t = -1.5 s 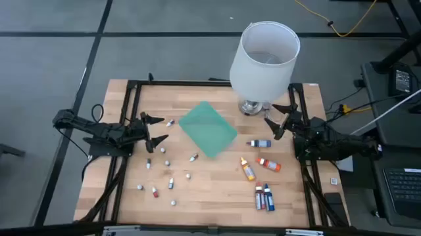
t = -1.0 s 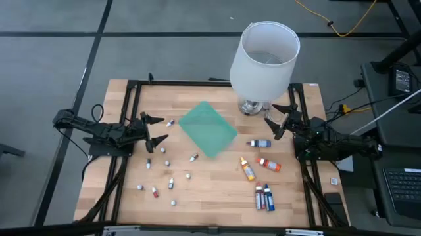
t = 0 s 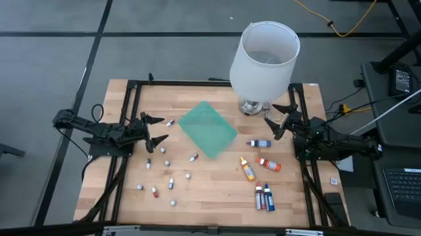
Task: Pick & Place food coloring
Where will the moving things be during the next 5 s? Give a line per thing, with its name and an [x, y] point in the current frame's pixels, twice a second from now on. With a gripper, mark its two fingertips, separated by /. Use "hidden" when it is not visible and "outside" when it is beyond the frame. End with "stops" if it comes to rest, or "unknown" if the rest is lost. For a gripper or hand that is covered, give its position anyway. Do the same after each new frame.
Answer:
robot's left gripper: [165, 120]/[169, 135] [165, 120]/[169, 135] [165, 119]/[169, 135] [165, 119]/[169, 134] [152, 100]/[160, 116] [134, 70]/[149, 86] [126, 56]/[149, 68] [132, 50]/[156, 61] [156, 50]/[175, 66] [150, 61]/[166, 74] [145, 79]/[159, 90]

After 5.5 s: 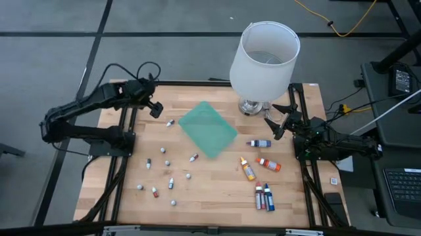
robot's left gripper: [149, 97]/[162, 106] [152, 108]/[165, 117] [156, 115]/[168, 124] [159, 119]/[169, 129] [159, 120]/[169, 130] [162, 121]/[173, 131] [167, 121]/[178, 130] [169, 124]/[176, 131] [170, 126]/[175, 130] stops

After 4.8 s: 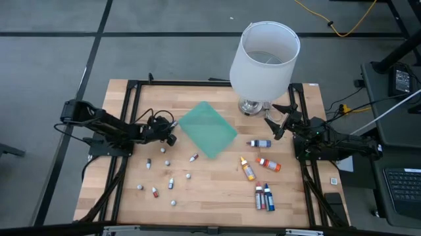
small blue food coloring bottle: [173, 124] [171, 118] [170, 113] hidden hidden hidden hidden hidden hidden hidden hidden
robot's left gripper: [171, 127]/[173, 128] [169, 123]/[171, 124] [169, 111]/[171, 112] [164, 96]/[166, 97] [168, 90]/[170, 92] [182, 106]/[182, 108] [186, 118]/[186, 120] [187, 122]/[187, 124] [186, 124]/[186, 125] stops

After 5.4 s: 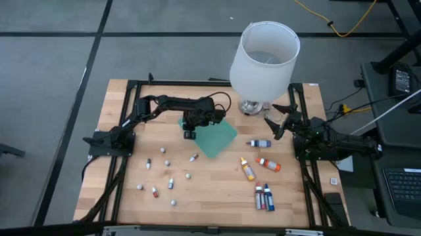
robot's left gripper: [183, 122]/[183, 127] [185, 121]/[185, 126] [188, 112]/[190, 122] [182, 112]/[191, 121] [182, 125]/[191, 134] [183, 129]/[192, 139] [163, 132]/[172, 141] [159, 142]/[167, 150] [160, 145]/[166, 154] [161, 146]/[168, 155] [163, 148]/[166, 153]

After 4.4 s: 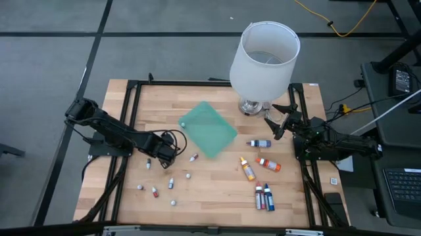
robot's left gripper: [161, 146]/[167, 155] [162, 148]/[166, 153] [164, 149]/[165, 151] [168, 148]/[169, 150] [176, 141]/[178, 142] [182, 127]/[183, 128] [188, 117]/[190, 119] [192, 119]/[194, 120] [190, 123]/[191, 124] [189, 126]/[191, 127] [190, 127]/[192, 130]

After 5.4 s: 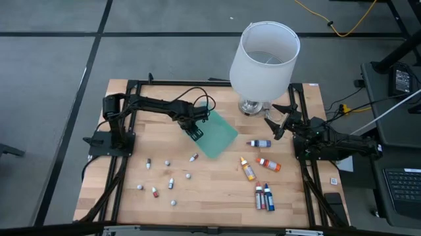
robot's left gripper: [189, 127]/[192, 131] [189, 125]/[194, 130] [194, 119]/[199, 125] [191, 123]/[196, 131] [184, 152]/[189, 161] [171, 154]/[178, 162] [166, 158]/[173, 166] [165, 158]/[171, 167] [165, 160]/[171, 168] [167, 161]/[170, 166] [168, 163]/[169, 165]

